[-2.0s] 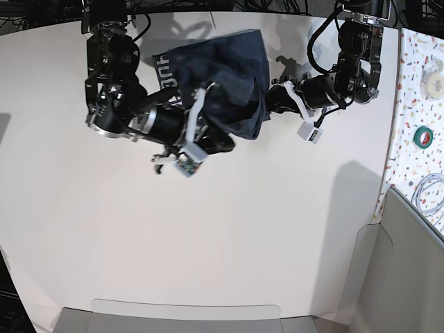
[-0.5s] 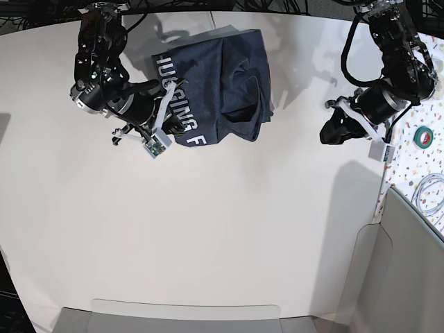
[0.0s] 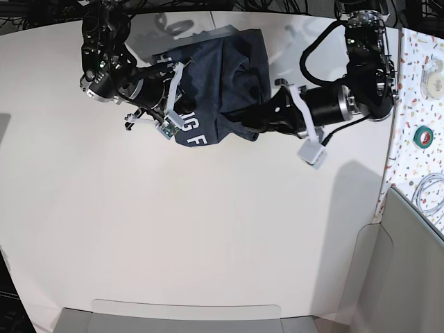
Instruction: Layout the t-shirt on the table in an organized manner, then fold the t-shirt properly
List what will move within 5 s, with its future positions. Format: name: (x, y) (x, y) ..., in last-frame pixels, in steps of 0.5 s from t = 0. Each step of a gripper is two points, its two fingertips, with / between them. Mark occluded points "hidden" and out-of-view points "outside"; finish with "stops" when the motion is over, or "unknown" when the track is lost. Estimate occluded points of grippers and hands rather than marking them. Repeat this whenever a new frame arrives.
navy t-shirt with white lettering: (214, 87) (214, 86) (214, 89) (206, 93) (204, 94) (204, 94) (205, 94) (209, 95) (209, 95) (209, 95) (117, 95)
robot's left gripper: (248, 121)/(247, 120) (226, 98)/(225, 97) (258, 110)/(256, 110) (291, 118)/(290, 118) (241, 102)/(240, 101) (211, 68)/(210, 67) (236, 56)/(235, 56) (266, 71)/(265, 71) (318, 106)/(318, 106) (323, 102)/(322, 102) (321, 100)/(321, 101)
robot's right gripper: (190, 103)/(190, 103) (191, 95)/(191, 95) (184, 98)/(184, 98) (153, 116)/(153, 116) (155, 129)/(155, 129) (167, 137)/(167, 137) (176, 135)/(176, 135) (149, 146)/(149, 146) (194, 156)/(194, 156) (216, 86)/(216, 86) (163, 112)/(163, 112)

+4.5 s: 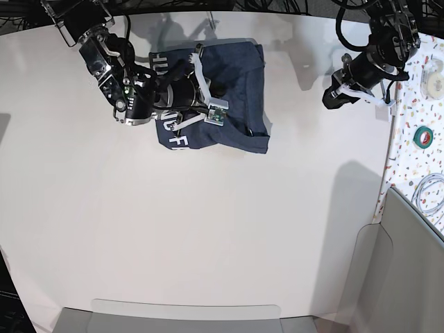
navy t-shirt with white lettering: (209, 95) (117, 95) (25, 96) (10, 84) (6, 95) (13, 96) stops
robot's left gripper: (323, 102)/(322, 102) (321, 100)/(321, 101) (321, 100)/(320, 101) (315, 99)/(314, 100) (311, 94)/(311, 94) (311, 98)/(311, 98) (310, 107)/(309, 107) (311, 124)/(310, 124) (350, 163)/(350, 164) (361, 124)/(360, 124) (362, 70)/(362, 70)
robot's right gripper: (216, 86)/(216, 86) (163, 112)/(163, 112) (28, 78)/(28, 78) (16, 74)/(16, 74) (18, 93)/(18, 93) (24, 100)/(24, 100) outside (42, 126)/(42, 126) (79, 130)/(79, 130) (80, 107)/(80, 107) (124, 44)/(124, 44)

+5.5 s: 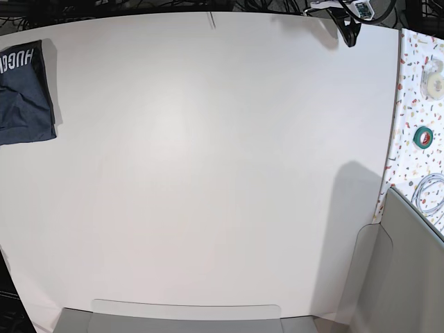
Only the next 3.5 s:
robot's left gripper: (346, 36)/(345, 36) (327, 24)/(327, 24) (370, 35)/(370, 35) (395, 25)/(395, 25) outside outside (306, 7)/(306, 7) (289, 7)/(289, 7)
robot's right gripper: outside outside outside (140, 2)/(140, 2) (143, 16)/(143, 16) (159, 4)/(159, 4) outside outside

